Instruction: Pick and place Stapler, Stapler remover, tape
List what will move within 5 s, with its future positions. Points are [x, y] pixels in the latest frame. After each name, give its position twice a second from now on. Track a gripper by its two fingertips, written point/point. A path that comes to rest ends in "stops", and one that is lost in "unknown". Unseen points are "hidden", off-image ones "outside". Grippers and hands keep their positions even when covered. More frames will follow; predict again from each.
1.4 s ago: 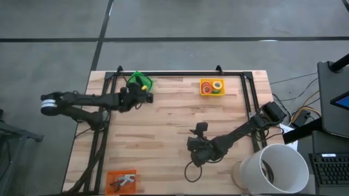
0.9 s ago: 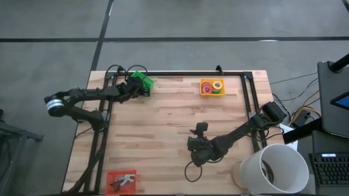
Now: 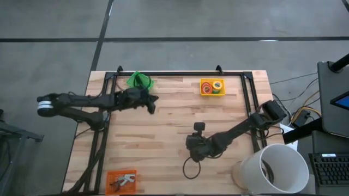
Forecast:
robot's left gripper: [157, 95]/[158, 96] [159, 120]/[159, 120] [154, 136]/[154, 137] [148, 129]/[148, 130] [142, 126]/[141, 127] [137, 125]/[136, 126] stops
robot's right gripper: [188, 136]/[188, 135] [188, 140]/[188, 140] [196, 140]/[196, 140] [199, 132]/[199, 132] [211, 125]/[211, 125] [218, 123]/[218, 123] [221, 122]/[221, 122] stops

